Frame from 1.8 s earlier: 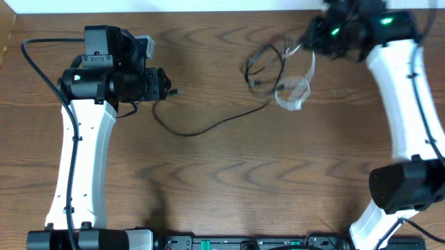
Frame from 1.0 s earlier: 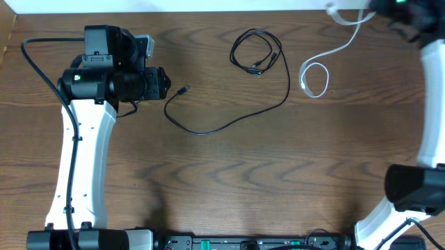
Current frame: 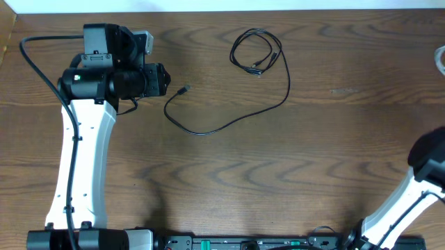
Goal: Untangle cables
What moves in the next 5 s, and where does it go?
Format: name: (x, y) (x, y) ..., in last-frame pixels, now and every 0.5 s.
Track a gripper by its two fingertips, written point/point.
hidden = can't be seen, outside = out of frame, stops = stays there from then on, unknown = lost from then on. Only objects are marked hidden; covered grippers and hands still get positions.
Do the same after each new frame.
white cable: (441, 60) (419, 50) stops
long black cable: (238, 87) (238, 87) (238, 87) (238, 87) (236, 88) (234, 89) (234, 97) stops
short black cable: (255, 52) (255, 52) (255, 52) (255, 52) (251, 53) (245, 55) (243, 71) stops
robot's left gripper: (152, 79)/(169, 78) (159, 81)/(175, 81) (187, 83)/(203, 85) (172, 83)/(188, 82) (171, 85)/(187, 84) (171, 87)/(187, 85) (171, 88)/(187, 86) (170, 88)/(186, 85) stops
robot's right gripper: outside (431, 5)/outside (301, 18)/(325, 27) (256, 50)/(275, 54) (249, 61)/(264, 64) (248, 72)/(258, 71) (254, 99)/(262, 98) (240, 81)/(253, 77) (238, 84)/(247, 77) (240, 89)/(247, 83) (240, 91)/(246, 87)

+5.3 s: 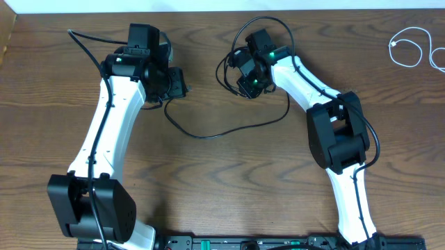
long black cable: (234, 99) (234, 104) (234, 106) (234, 106) (234, 106) (234, 108) (233, 112) (233, 115) stops
short black cable: (242, 72) (250, 78) (254, 81) (256, 81) (257, 81) (259, 83) (260, 88) (261, 93) (258, 96) stops
robot's left gripper: (168, 91)/(184, 89) (174, 85)/(189, 83) (202, 70)/(216, 68) (217, 76)/(236, 73) (233, 89)/(248, 89) (244, 100)/(257, 97) (248, 95)/(254, 94) (238, 109)/(239, 109) (235, 69)/(236, 69) (218, 77)/(225, 77) (194, 78)/(203, 77)
robot's right gripper: (242, 91)/(245, 89) (239, 80)/(239, 80) (272, 41)/(273, 41) (306, 46)/(315, 48) (310, 49)/(319, 51) (311, 51)/(321, 53) (311, 55)/(322, 57) (311, 55)/(323, 56) (306, 52)/(320, 54) (290, 87)/(301, 89) (276, 114)/(286, 114)

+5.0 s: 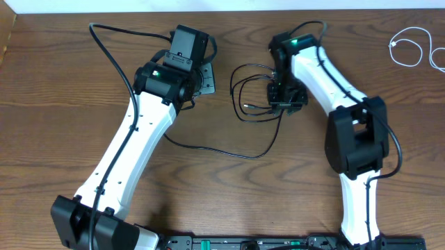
long black cable: (233, 116) (233, 116) (236, 117) (237, 117) (263, 121) (283, 126) (285, 126) (285, 126) (283, 132) (290, 135) (335, 125)
robot's left gripper: (194, 78)/(203, 77) (194, 78)/(203, 78) (194, 79)/(203, 78) (194, 79)/(204, 78) (205, 74)/(232, 72) (230, 64)/(259, 67) (214, 66)/(245, 69) (172, 73)/(202, 70) (170, 76)/(200, 72) stops
robot's right gripper: (276, 114)/(286, 114) (274, 126)/(283, 125) (285, 132)/(289, 132) (276, 127)/(276, 127) (283, 68)/(283, 68) (285, 64)/(285, 64) (301, 86)/(321, 88) (273, 121)/(288, 108) (264, 134)/(265, 132) (255, 105)/(255, 105) outside

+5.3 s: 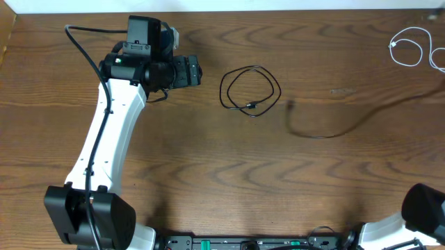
long black cable: (362, 118) (397, 108) (401, 106) (399, 110) stops
short black cable: (250, 91) (250, 91) (250, 91) (250, 91) (250, 91) (250, 91) (250, 91) (250, 91) (262, 106) (275, 122) (290, 121)
robot's left gripper: (170, 77)/(200, 73) (170, 77)/(200, 73) (171, 81)/(201, 77) (179, 76)/(210, 73) (198, 85)/(227, 85) (158, 85)/(187, 77) (151, 87)/(179, 78) (151, 89)/(179, 80) stops
robot's right gripper: outside outside outside outside (322, 35)/(344, 42) (258, 89)/(278, 78) (239, 120)/(250, 102) (241, 119)/(249, 103) (254, 129)/(258, 124) (261, 129)/(261, 129) (285, 100)/(285, 100)

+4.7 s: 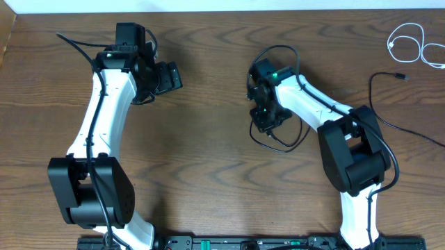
short black cable: (280, 127) (297, 117) (338, 103) (379, 89) (412, 78) stops
robot's right gripper: (266, 128)/(266, 128) (320, 52)/(320, 52) outside outside outside (375, 32)/(416, 44) (403, 40)/outside (410, 38)/outside (422, 36)/outside (378, 88)/(428, 89) (358, 122)/(396, 127)

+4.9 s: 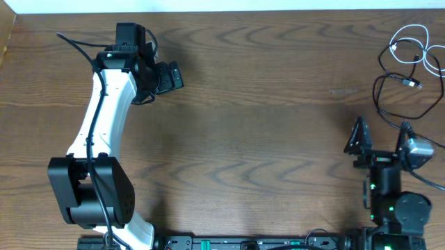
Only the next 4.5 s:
robot's left gripper: (150, 92)/(180, 82) (150, 92)/(180, 82) (150, 92)/(181, 82) (150, 93)/(180, 83) (137, 80)/(170, 71) (129, 111)/(165, 108) (131, 134)/(166, 133) (128, 143)/(164, 141) stops
robot's right gripper: (359, 118)/(400, 122) (341, 133)/(382, 132) (329, 142)/(369, 137) stops

